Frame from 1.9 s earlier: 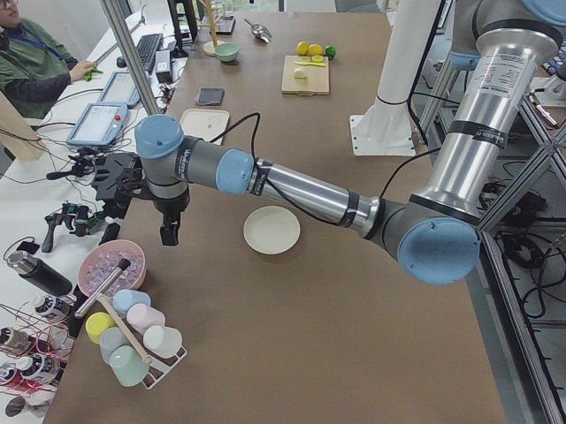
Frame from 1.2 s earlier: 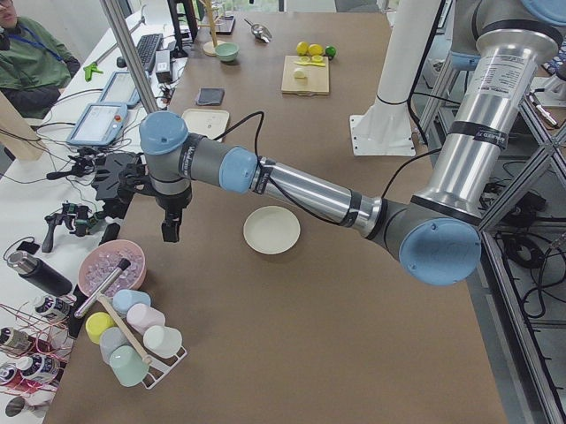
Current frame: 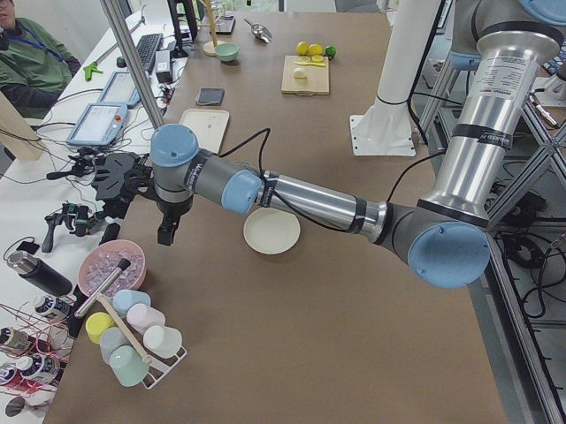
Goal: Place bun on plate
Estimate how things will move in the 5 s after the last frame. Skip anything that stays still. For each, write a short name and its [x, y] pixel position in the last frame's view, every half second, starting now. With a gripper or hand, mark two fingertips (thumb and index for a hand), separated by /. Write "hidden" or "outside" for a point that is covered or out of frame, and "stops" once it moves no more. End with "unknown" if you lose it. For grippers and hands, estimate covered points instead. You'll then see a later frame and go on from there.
round cream plate: [272, 230] [272, 230] [272, 230] [272, 230] [272, 230] [272, 230] [272, 230] [272, 230] [272, 228] [272, 226] [267, 196]
human hand: outside outside [61, 85]/[66, 88] [49, 77]/[55, 80] [37, 69]/[45, 72] [28, 63]/[37, 66] outside outside outside outside outside
robot's left gripper: [169, 241]/[181, 212] [173, 243]/[184, 213] [184, 237]/[195, 210] [199, 233]/[211, 208] [223, 243]/[236, 220] [239, 252]/[253, 231] [247, 254]/[260, 236] [250, 256]/[263, 240] [253, 256]/[264, 243] [256, 247]/[256, 246] [241, 211]/[242, 210]
robot's right gripper: [249, 6]/outside [249, 6]/outside [248, 10]/[250, 3] [244, 16]/[247, 10] stops

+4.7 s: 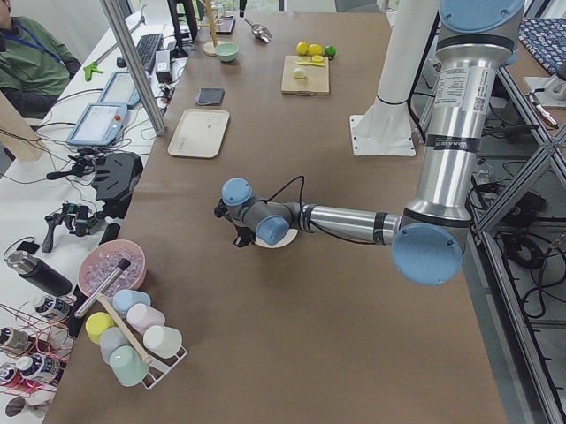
round cream plate: [272, 225] [265, 176] [258, 127] [267, 117] [273, 122] [276, 130] stops
robot's left gripper: [251, 240]/[252, 239] [234, 188]/[234, 187] [238, 145]/[239, 144] [260, 134]/[261, 133] [273, 136]/[273, 135] [272, 137]/[273, 135] [266, 137]/[273, 121] [239, 140]/[248, 122] [212, 154]/[223, 135] [201, 166]/[212, 147] [198, 175]/[210, 156]
robot's right gripper: [242, 17]/[243, 9] [242, 20]/[244, 12] [242, 22]/[243, 14] [243, 24]/[244, 16] [243, 26]/[244, 17] [244, 26]/[244, 18] [245, 26]/[245, 18] [247, 32]/[248, 24] [258, 44]/[258, 36] [277, 58]/[277, 50] [288, 69]/[288, 59]

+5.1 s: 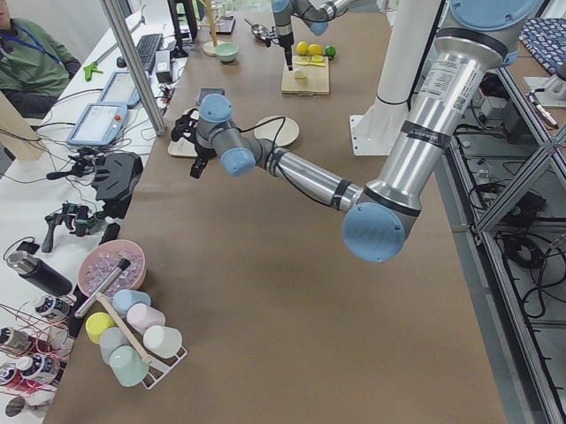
pale yellow bun: [300, 74] [300, 74] [300, 74] [300, 74] [299, 74] [297, 73] [279, 73] [262, 79] [262, 97] [263, 108] [265, 119]
robot's left gripper: [197, 176]/[209, 157] [195, 179]/[206, 159] [195, 184]/[207, 164] [197, 190]/[208, 170] [198, 195]/[209, 174] [194, 196]/[205, 175] [195, 194]/[206, 173] [197, 195]/[208, 174] [199, 191]/[210, 171] [201, 192]/[211, 171] [204, 198]/[214, 177]
robot's right gripper: [290, 70]/[290, 61] [296, 72]/[295, 62] [297, 73]/[296, 63] [298, 74]/[297, 66] [299, 75]/[298, 69] [296, 72]/[296, 71] [277, 66]/[276, 65] [261, 75]/[261, 75] [260, 94]/[260, 93] [270, 111]/[270, 111] [273, 118]/[271, 114]

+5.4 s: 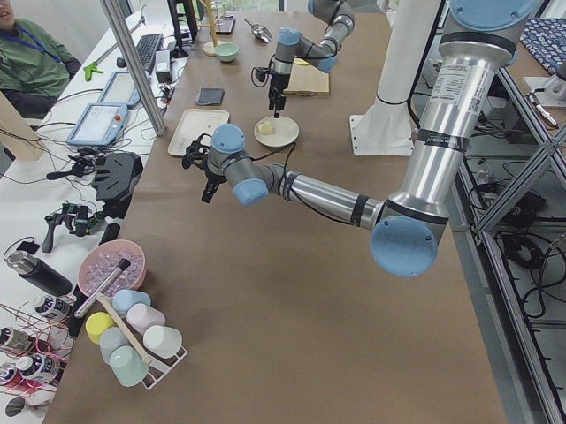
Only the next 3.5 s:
human hand: outside outside outside outside [73, 71]/[78, 75] [86, 69]/[92, 73] stops
robot's left gripper: [208, 199]/[219, 178] [207, 201]/[218, 179] [189, 215]/[197, 190] [160, 219]/[168, 192] [143, 229]/[152, 200] [146, 237]/[150, 207] [155, 253]/[155, 223] [161, 257]/[160, 226]
robot's right gripper: [275, 118]/[270, 111] [270, 110]/[266, 102] [248, 80]/[246, 74] [233, 45]/[231, 38] [236, 22]/[234, 15] [241, 5]/outside [251, 2]/outside [252, 2]/outside

